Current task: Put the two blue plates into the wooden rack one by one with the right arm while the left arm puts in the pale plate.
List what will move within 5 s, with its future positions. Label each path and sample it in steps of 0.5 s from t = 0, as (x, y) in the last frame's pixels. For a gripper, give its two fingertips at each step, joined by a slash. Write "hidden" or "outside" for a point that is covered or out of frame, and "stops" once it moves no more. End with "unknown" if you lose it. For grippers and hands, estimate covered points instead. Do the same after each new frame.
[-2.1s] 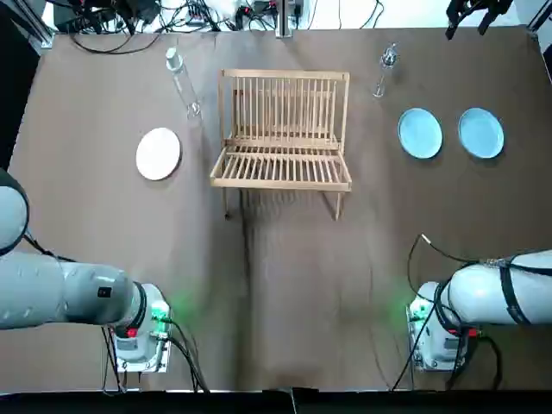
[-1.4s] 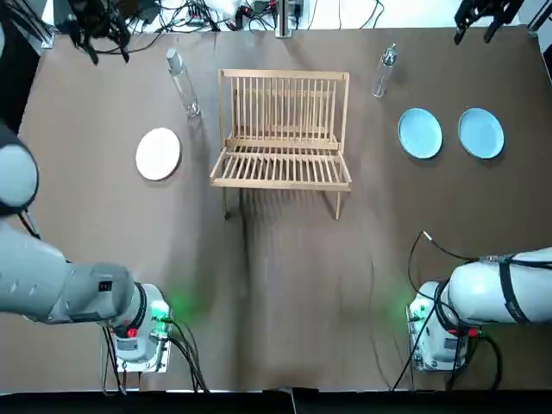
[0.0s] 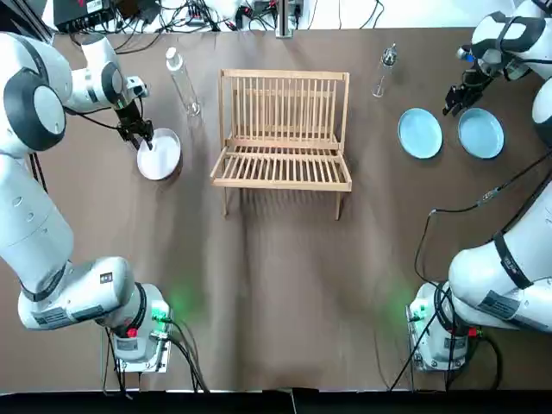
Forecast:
pale pink plate: (159, 154) (160, 155) (160, 157) (159, 155) (154, 141) (155, 129) (213, 142) (243, 138) (252, 151) (250, 155) (250, 156)
blue plate: (420, 133) (420, 133) (420, 133) (418, 133) (421, 135) (428, 128) (397, 134) (351, 146) (328, 152) (320, 157) (319, 159)
left gripper: (139, 149)/(151, 148) (141, 150)/(145, 149) (139, 149)/(145, 148) (139, 152)/(144, 152) (129, 140)/(132, 138) (124, 127)/(127, 126) (180, 137)/(183, 136) (214, 137)/(218, 135) (221, 138)/(231, 133) (197, 112)/(223, 102) (157, 70)/(186, 65)
right gripper: (444, 114)/(454, 115) (437, 123)/(446, 124) (435, 129)/(440, 128) (436, 130)/(439, 130) (439, 130)/(442, 131) (448, 125)/(452, 127) (423, 132)/(426, 134) (378, 147)/(381, 149) (355, 155)/(357, 157) (345, 159)/(349, 162) (343, 158)/(352, 165)

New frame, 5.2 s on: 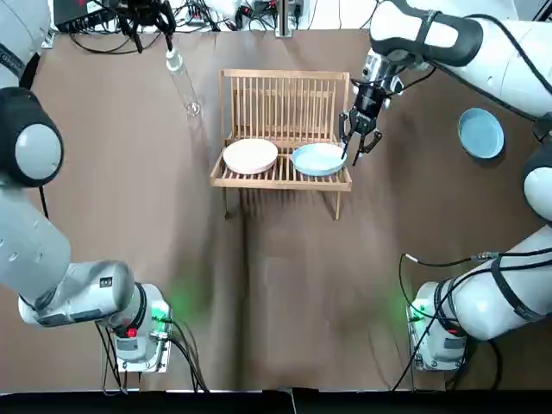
blue plate: (480, 133) (480, 133) (480, 133) (480, 133) (480, 133) (480, 133) (478, 134) (474, 135) (466, 133) (472, 120) (432, 120)
left gripper: (141, 53)/(171, 50) (118, 40)/(152, 37) (104, 32)/(139, 29) (101, 32)/(137, 29) stops
right gripper: (342, 158)/(354, 166) (394, 116)/(405, 121) (439, 94)/(452, 97) (475, 100)/(494, 101) (498, 119)/(516, 120) (498, 133)/(510, 136) (494, 136)/(502, 139) (491, 138)/(496, 139) (481, 133)/(485, 134) (487, 121)/(490, 123) (453, 122)/(456, 125)

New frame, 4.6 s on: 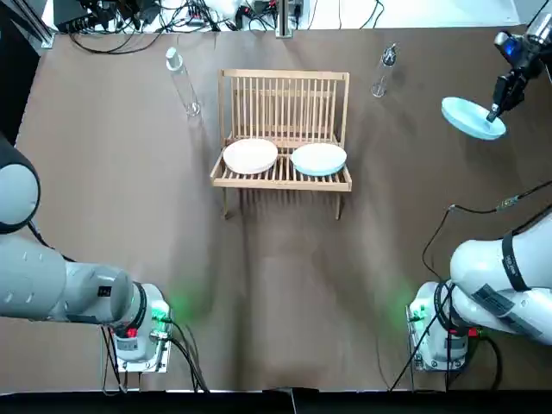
blue plate: (474, 118) (422, 121) (373, 124) (339, 133) (322, 149) (319, 154) stops
right gripper: (488, 119)/(492, 121) (444, 123)/(447, 126) (401, 127)/(404, 132) (365, 138)/(367, 142) (347, 152)/(349, 156) (344, 158)/(346, 161) (339, 154)/(347, 160) (350, 131)/(360, 137) (376, 102)/(387, 108) (413, 75)/(428, 80) (451, 48)/(469, 51)

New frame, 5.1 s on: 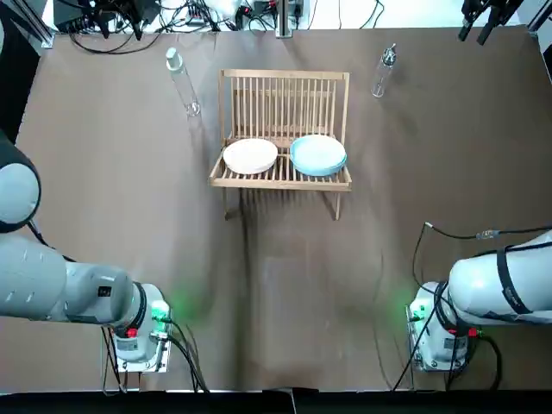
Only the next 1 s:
right gripper: (461, 41)/(480, 44) (458, 34)/(484, 35) (455, 28)/(487, 26)

